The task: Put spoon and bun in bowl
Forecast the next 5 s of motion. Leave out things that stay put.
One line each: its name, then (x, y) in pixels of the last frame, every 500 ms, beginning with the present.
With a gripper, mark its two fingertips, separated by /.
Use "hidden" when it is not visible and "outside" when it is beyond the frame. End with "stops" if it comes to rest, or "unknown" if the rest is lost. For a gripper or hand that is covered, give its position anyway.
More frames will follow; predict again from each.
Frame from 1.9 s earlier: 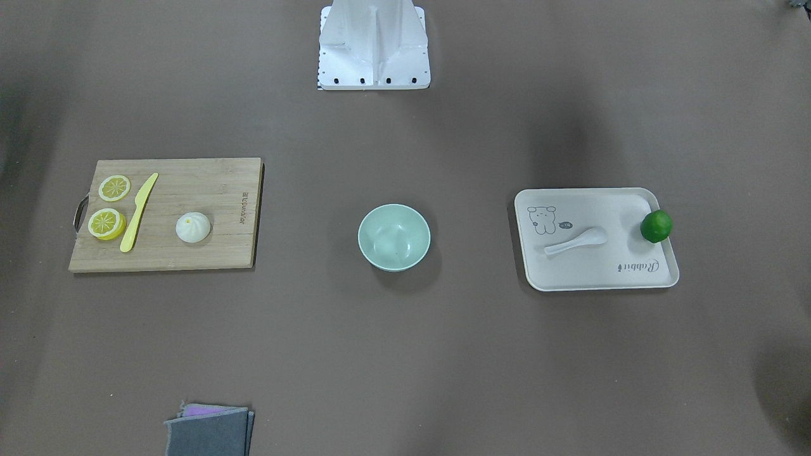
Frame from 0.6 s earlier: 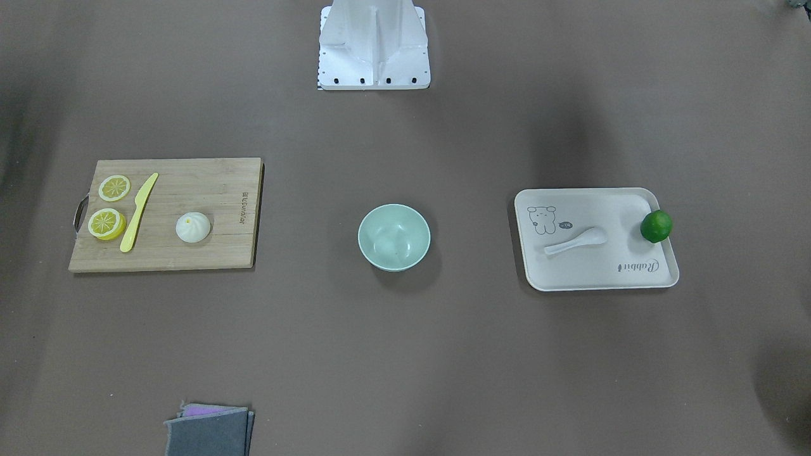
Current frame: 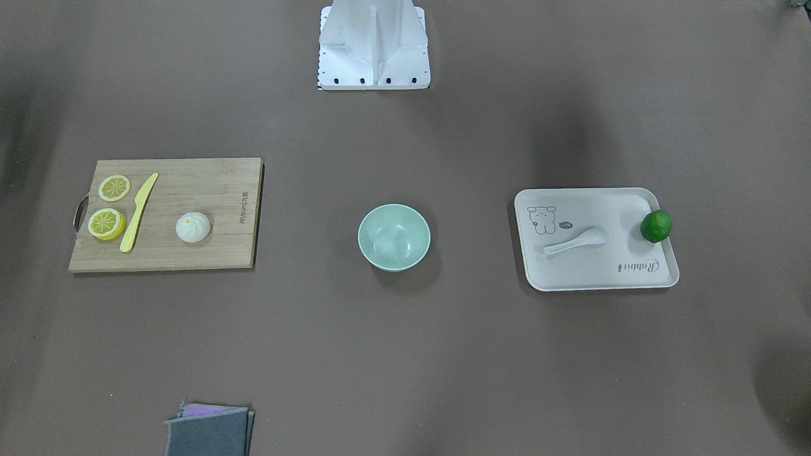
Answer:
robot's left gripper: outside outside outside outside outside outside/(792, 182) (751, 224)/(703, 200) (630, 246)/(588, 216) (611, 270)/(572, 239) (627, 278)/(585, 249) (596, 266)/(559, 237)

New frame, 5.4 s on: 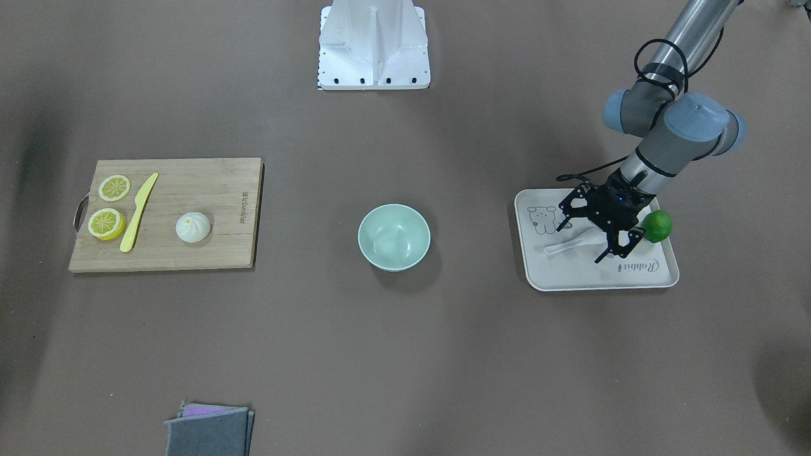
white soup spoon: (578, 241) (578, 241) (578, 241) (578, 241) (581, 245) (583, 248) (599, 238) (603, 242) (585, 248) (512, 251) (438, 254)
robot's left gripper: (594, 260)/(560, 231) (600, 258)/(567, 229) (605, 256)/(572, 228) (603, 256)/(574, 230) (601, 255)/(576, 233) (596, 251)/(582, 239) (608, 243)/(595, 232) (614, 246)/(600, 236) (601, 252)/(586, 242) (493, 257)/(478, 248) (444, 255)/(429, 246)
robot's right gripper: outside outside outside outside outside outside outside (27, 238)/outside (155, 237)/(105, 239) (203, 222)/(158, 221) (211, 221)/(176, 220)

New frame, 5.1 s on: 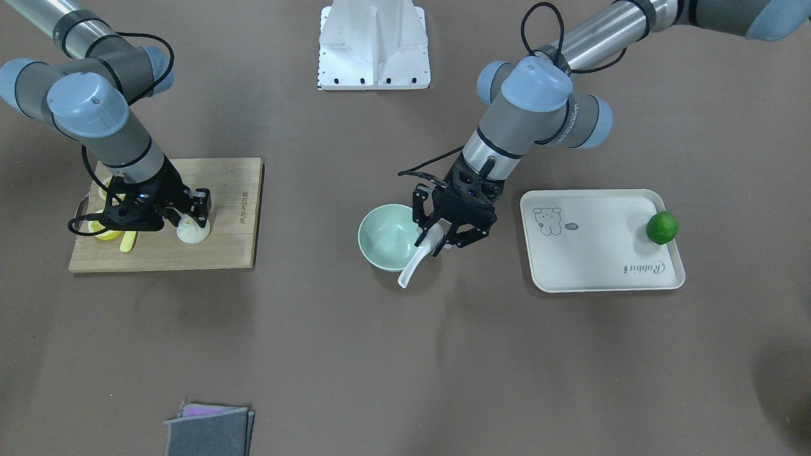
white soup spoon: (422, 255) (402, 248) (383, 241) (391, 235) (395, 246) (388, 249) stops
white steamed bun: (193, 227) (185, 231) (178, 235) (182, 236) (186, 237) (199, 238) (241, 233) (302, 224) (346, 224) (389, 224) (399, 234)
robot's left gripper: (435, 253)/(420, 244) (405, 246)/(390, 238) (392, 243)/(377, 235) (402, 236)/(389, 227) (410, 238)/(395, 230) (425, 244)/(384, 220) (485, 259)/(439, 234) (584, 271)/(536, 250) (616, 266)/(567, 245) stops
robot's right gripper: (207, 223)/(180, 222) (188, 228)/(182, 227) (180, 230)/(175, 230) (185, 229)/(180, 229) (189, 230)/(184, 230) (191, 231)/(186, 232) (241, 227)/(236, 227) (313, 210)/(307, 210) (384, 209)/(378, 209) (395, 217)/(385, 217) (411, 215)/(369, 215)

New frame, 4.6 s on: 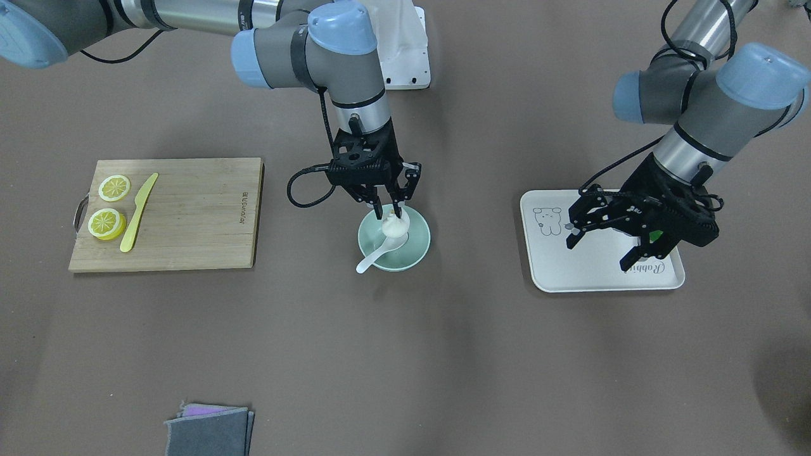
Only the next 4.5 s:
white steamed bun: (394, 224) (400, 235) (405, 246) stops
robot's left gripper: (619, 267)/(570, 246) (620, 268)/(570, 247) (627, 266)/(576, 245) (711, 263)/(656, 245) outside/(757, 230) outside outside outside outside outside
robot's right gripper: (397, 217)/(384, 217) (412, 215)/(366, 215) (364, 222)/(313, 223) (234, 209)/(180, 210) (71, 211)/(7, 216) outside outside outside stops

